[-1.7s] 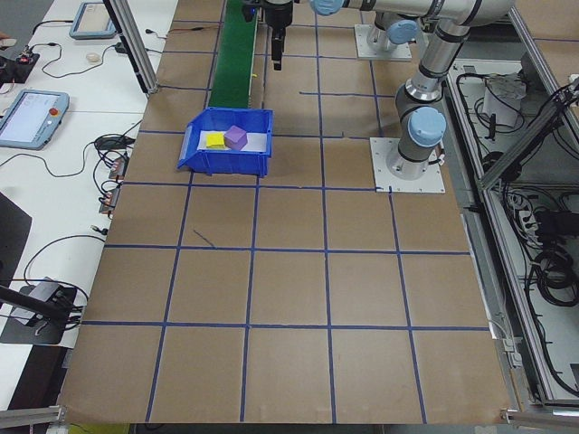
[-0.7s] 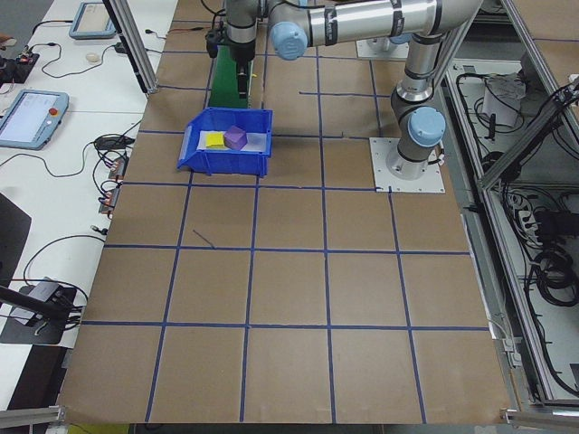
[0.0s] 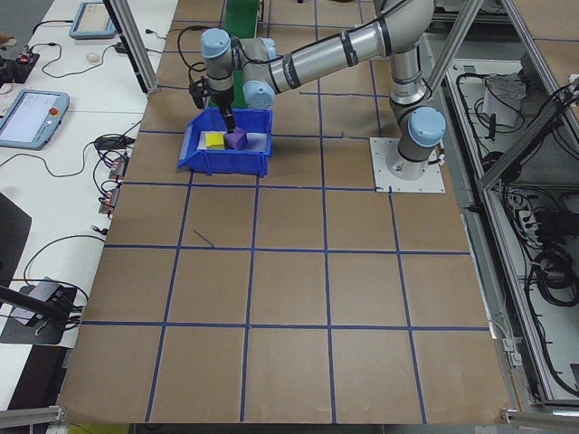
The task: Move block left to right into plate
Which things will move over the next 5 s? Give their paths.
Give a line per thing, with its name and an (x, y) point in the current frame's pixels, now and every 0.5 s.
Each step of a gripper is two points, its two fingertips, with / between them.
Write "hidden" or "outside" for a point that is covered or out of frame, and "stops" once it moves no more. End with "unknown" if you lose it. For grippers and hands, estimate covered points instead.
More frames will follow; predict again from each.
purple cube: (235, 138) (235, 138) (235, 138) (234, 134) (232, 129) (231, 111) (231, 94) (231, 93) (231, 97) (231, 92) (231, 88)
robot's left gripper: (230, 131)/(223, 113) (235, 140)/(225, 124) (236, 144)/(229, 136) (232, 139)/(227, 133) (228, 119)/(224, 113) (226, 97)/(224, 90) (227, 90)/(228, 83) (226, 100)/(231, 87) (223, 102)/(230, 86) (214, 89)/(219, 73) (208, 118)/(206, 100)
robot's right gripper: (300, 2)/outside (301, 5)/outside (298, 4)/outside (292, 3)/outside (292, 2)/outside (292, 3)/outside (292, 3)/outside (292, 3)/outside (291, 3)/outside (271, 13)/(275, 2) (239, 23)/(245, 16)

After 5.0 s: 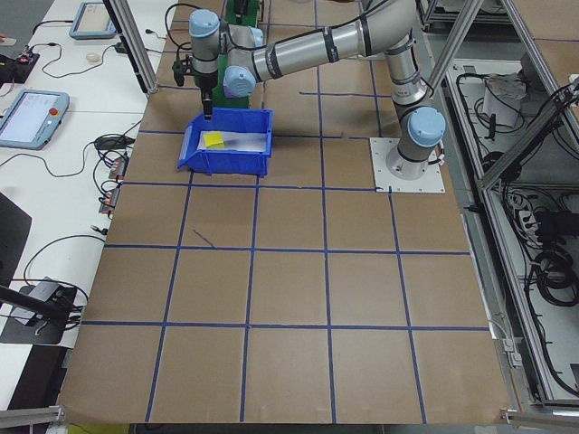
purple cube: (231, 88) hidden hidden hidden (233, 69) hidden hidden hidden hidden hidden hidden
yellow cube: (214, 140) (214, 140) (214, 137) (214, 128) (216, 116) (222, 101) (229, 87) (227, 94) (226, 95) (227, 93) (228, 89)
robot's left gripper: (207, 115)/(206, 97) (210, 138)/(206, 121) (216, 147)/(213, 138) (212, 138)/(210, 131) (219, 113)/(217, 106) (227, 92)/(227, 85) (229, 89)/(230, 82) (227, 96)/(229, 89) (226, 101)/(229, 86) (225, 92)/(229, 77) (244, 71)/(246, 54)
robot's right gripper: (241, 22)/(247, 14) (225, 39)/(233, 35) (223, 44)/(232, 41) (224, 46)/(233, 42) (229, 46)/(237, 42) (232, 48)/(240, 44) (234, 51)/(242, 46) (238, 55)/(241, 52) (238, 26)/(237, 21) outside outside

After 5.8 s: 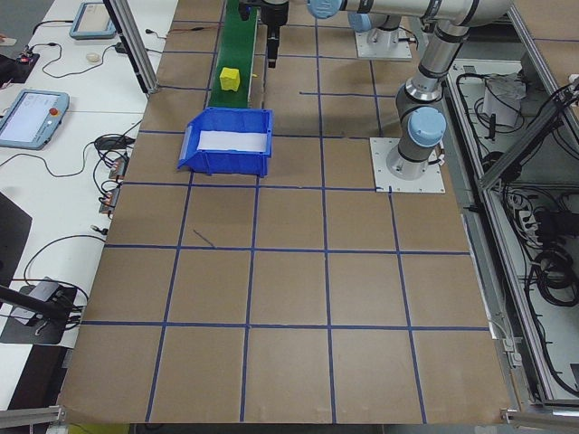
yellow cube: (230, 79) (230, 73) (231, 68) (232, 64) (233, 56) (236, 43) (239, 30) (242, 20) hidden hidden hidden
robot's right gripper: outside outside (247, 9)/(253, 3) (239, 28)/(249, 25) (234, 44)/(244, 42) (234, 53)/(241, 51) (237, 51)/(239, 48) (249, 19)/(249, 15) outside outside outside

